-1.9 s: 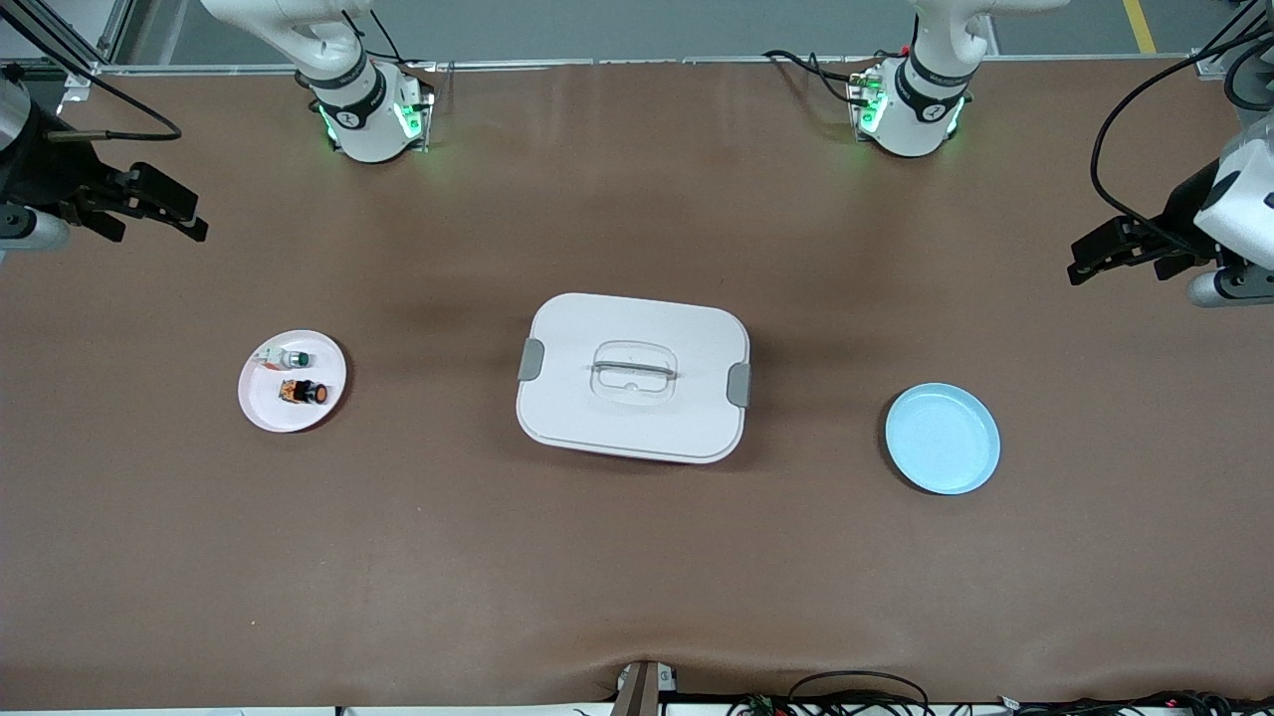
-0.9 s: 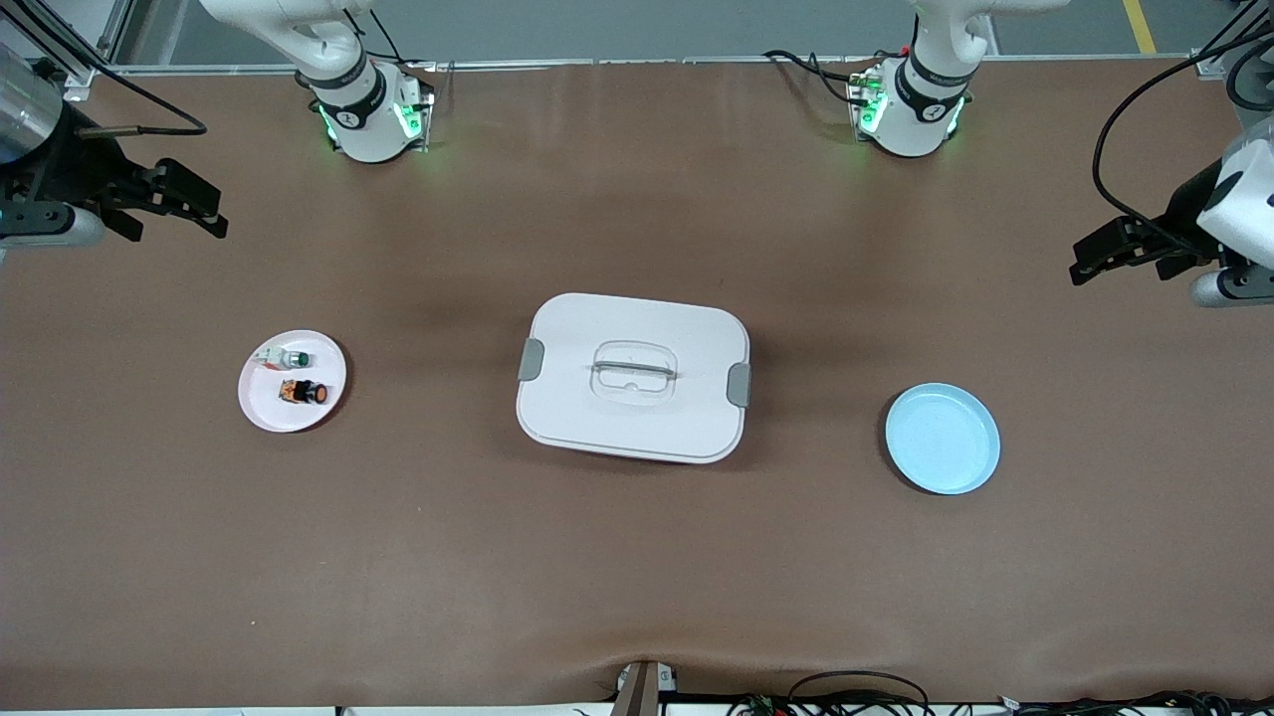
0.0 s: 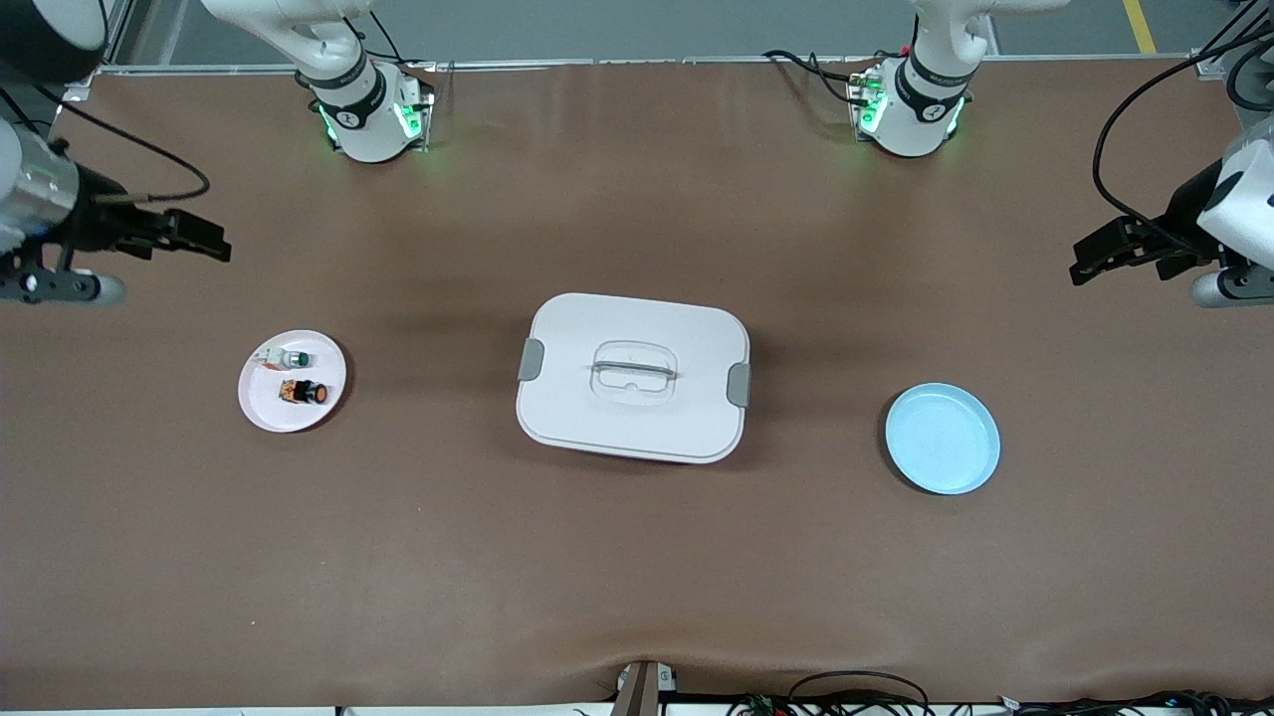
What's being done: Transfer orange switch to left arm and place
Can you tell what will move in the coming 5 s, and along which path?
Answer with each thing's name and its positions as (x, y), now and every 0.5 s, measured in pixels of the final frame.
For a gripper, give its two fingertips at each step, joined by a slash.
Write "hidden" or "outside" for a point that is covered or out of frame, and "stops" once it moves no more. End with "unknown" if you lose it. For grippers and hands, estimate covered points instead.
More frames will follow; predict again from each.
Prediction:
robot's right gripper: (153, 251)/(226, 253) (173, 288)/(238, 294) (183, 313)/(245, 320) (197, 348)/(252, 359) (224, 363)/(271, 377) (253, 381)/(301, 390) (267, 392)/(314, 400) (274, 392)/(320, 399) (278, 390)/(324, 396) (282, 390)/(323, 394) (287, 384)/(322, 388)

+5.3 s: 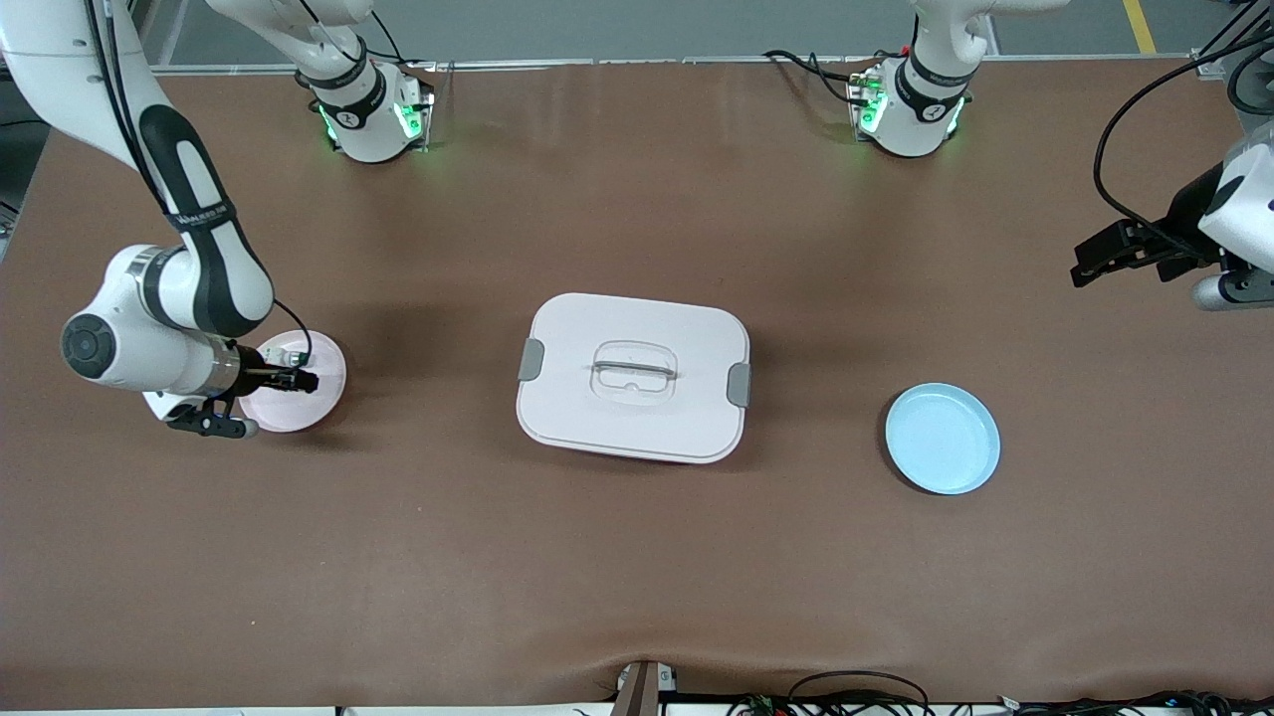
orange and black switch: (297, 380) (334, 372) (394, 369) (460, 358) (520, 339) (588, 337) (662, 344) (689, 344) (714, 341) (729, 334) (734, 332)
robot's left gripper: (1077, 280)/(1156, 275) (1075, 280)/(1154, 275) (1050, 252)/(1116, 258) (1028, 243)/(1071, 258) (970, 258)/(1005, 278) (888, 277)/(922, 303) (790, 293)/(825, 319) (745, 315)/(783, 343) (726, 334)/(765, 366) (717, 342)/(756, 374) (715, 344)/(753, 380)
robot's right gripper: (276, 377)/(312, 382) (315, 361)/(347, 377) (384, 354)/(413, 381) (454, 344)/(478, 380) (518, 321)/(537, 363) (586, 315)/(597, 364) (664, 327)/(664, 380) (705, 334)/(696, 389) (724, 326)/(712, 382) (743, 316)/(731, 371) (754, 314)/(741, 369)

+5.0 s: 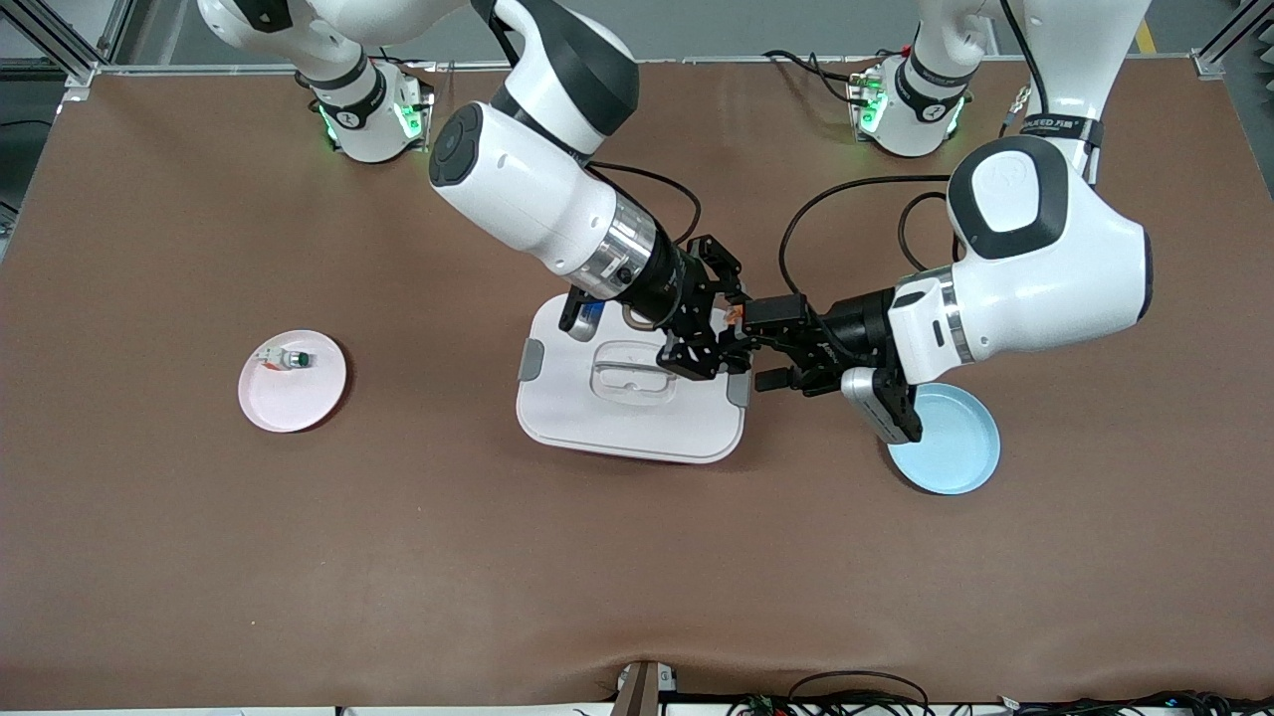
orange and black switch: (735, 332) (731, 344) (729, 354) (729, 364) (753, 366) (830, 337) (923, 288) (1001, 270) (1036, 305) (1048, 355) (1044, 392)
robot's left gripper: (716, 343)/(754, 381) (719, 337)/(755, 377) (716, 344)/(737, 368) (717, 347)/(731, 364) (734, 353)/(746, 369) (826, 311)/(839, 330) (926, 254)/(946, 269) (981, 253)/(1003, 249) (1021, 284)/(1036, 264) (1036, 363)/(1042, 339) (1028, 407)/(1028, 384)
robot's right gripper: (754, 314)/(741, 369) (742, 332)/(727, 388) (741, 341)/(725, 396) (741, 343)/(726, 398) (743, 328)/(722, 402) (683, 342)/(675, 415) (580, 356)/(602, 419) (449, 368)/(490, 417) (323, 356)/(383, 382) (247, 334)/(317, 343) (170, 318)/(238, 318)

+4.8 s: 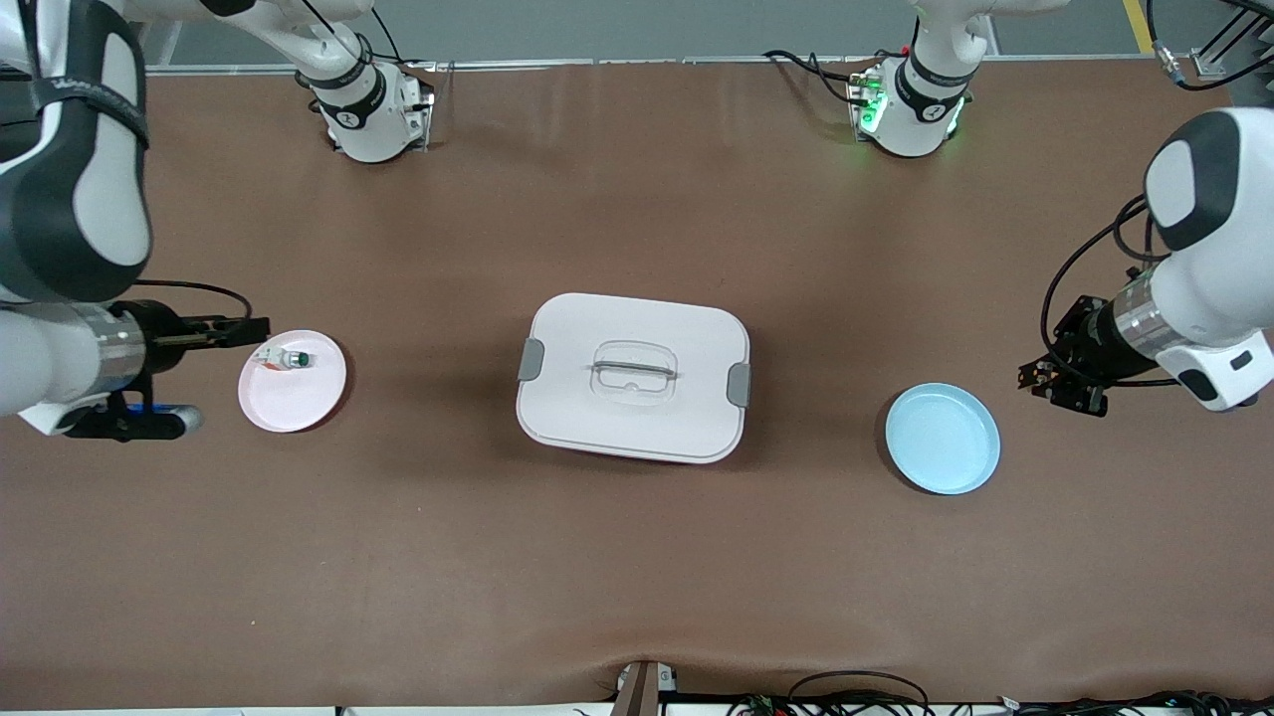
orange and black switch: (1055, 386) (1025, 402) (995, 419) (969, 432) (957, 432) stops
robot's left gripper: (1039, 394)/(1040, 370) (1011, 418)/(1010, 397) (985, 436)/(984, 416) (963, 441)/(962, 421) (952, 441)/(953, 422) (947, 440)/(947, 421) (942, 438)/(942, 419) (943, 444)/(943, 421) (953, 465)/(954, 413) (940, 449)/(971, 409) (928, 435)/(980, 424)
robot's right gripper: (194, 323)/(264, 324) (156, 311)/(224, 311) (145, 309)/(213, 310) (135, 315)/(205, 318) (118, 311)/(191, 315) (96, 287)/(174, 290) (109, 293)/(184, 295) (114, 293)/(190, 294) (100, 291)/(177, 291) stops

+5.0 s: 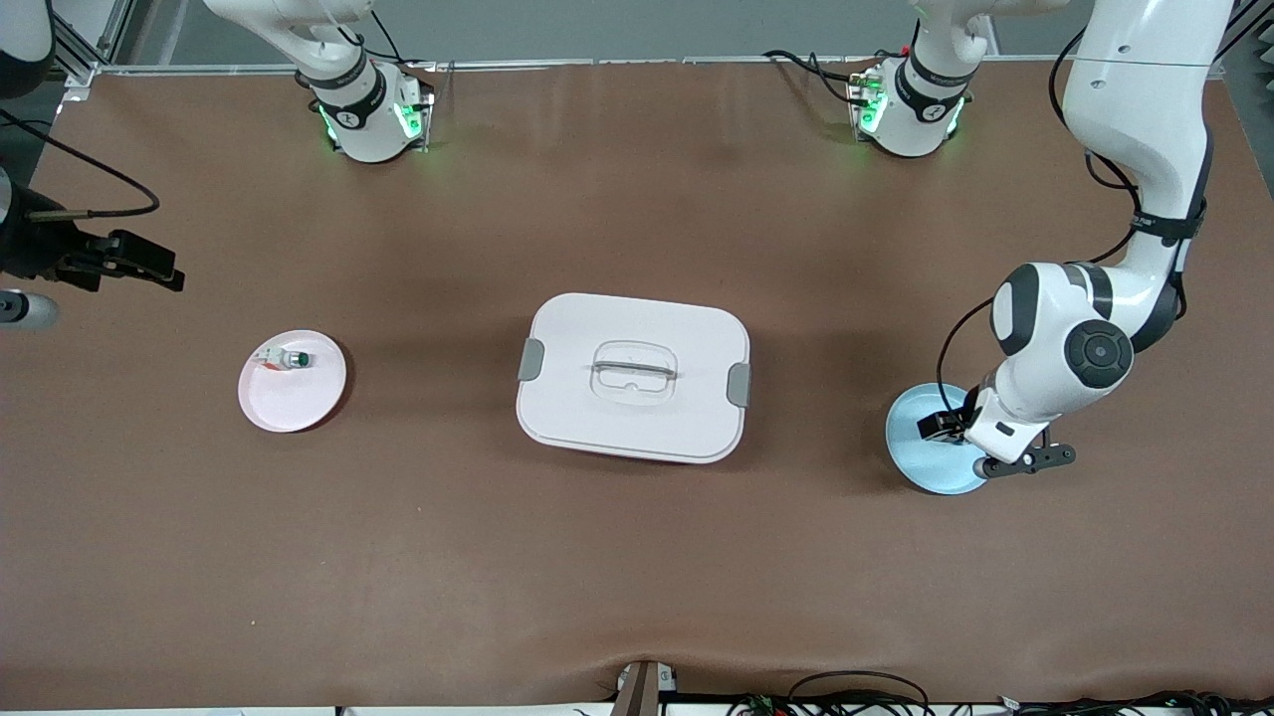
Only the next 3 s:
robot's left gripper: (928, 434)/(980, 425) (938, 433)/(994, 435) (967, 443)/(1026, 445) (1006, 422)/(1072, 422) (1047, 396)/(1120, 392) (1054, 369)/(1131, 364) (1086, 318)/(1169, 312)
robot's right gripper: (102, 283)/(179, 283) (100, 266)/(178, 265) (97, 252)/(176, 251) (97, 249)/(176, 249) (115, 246)/(192, 246) stops

